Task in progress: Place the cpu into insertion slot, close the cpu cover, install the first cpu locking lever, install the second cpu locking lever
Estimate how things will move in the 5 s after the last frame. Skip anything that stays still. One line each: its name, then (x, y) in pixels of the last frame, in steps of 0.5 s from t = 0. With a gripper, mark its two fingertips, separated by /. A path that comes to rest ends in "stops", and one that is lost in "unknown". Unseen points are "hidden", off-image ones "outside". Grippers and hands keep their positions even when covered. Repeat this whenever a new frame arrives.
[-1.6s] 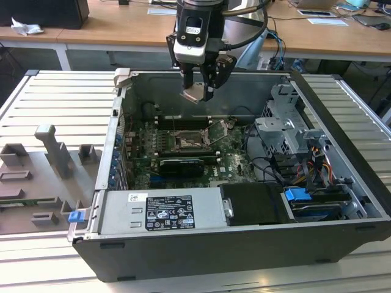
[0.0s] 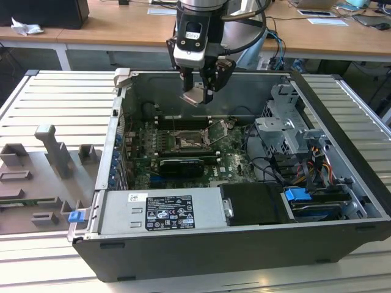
silver square CPU: (195, 96) (195, 96) (195, 97) (195, 97) (195, 98) (195, 99) (195, 101) (195, 102) (195, 104) stops
gripper: (206, 104)/(190, 94) (206, 105)/(190, 95) (206, 105)/(190, 95) (206, 106)/(190, 95) (206, 106)/(191, 96) (206, 108)/(191, 97) (206, 110)/(193, 98) (205, 111)/(193, 99) (205, 113)/(193, 100) stops

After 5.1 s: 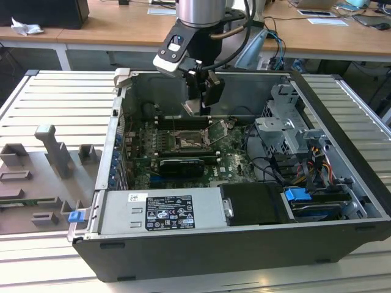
silver square CPU: (195, 107) (195, 109) (195, 110) (195, 112) (195, 114) (195, 115) (195, 116) (195, 117) (195, 118) stops
gripper: (204, 116)/(194, 103) (203, 118)/(195, 105) (203, 120)/(196, 106) (202, 123)/(196, 109) (202, 124)/(196, 110) (202, 125)/(196, 111) (202, 126)/(196, 112) (201, 127)/(195, 113) stops

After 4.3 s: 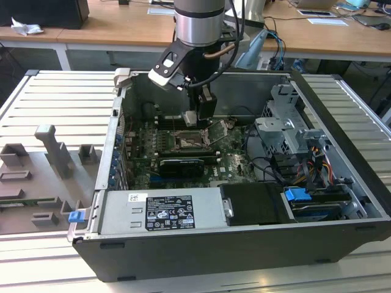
silver square CPU: (195, 118) (194, 120) (194, 122) (194, 124) (194, 125) (194, 127) (194, 128) (194, 130) (193, 130) stops
gripper: (201, 128)/(195, 114) (201, 129)/(195, 115) (201, 130)/(195, 116) (200, 133)/(195, 120) (199, 137)/(196, 123) (199, 138)/(196, 124) (198, 140)/(196, 126) (198, 141)/(196, 127) (197, 141)/(195, 128) (196, 141)/(194, 128) (196, 144)/(193, 131)

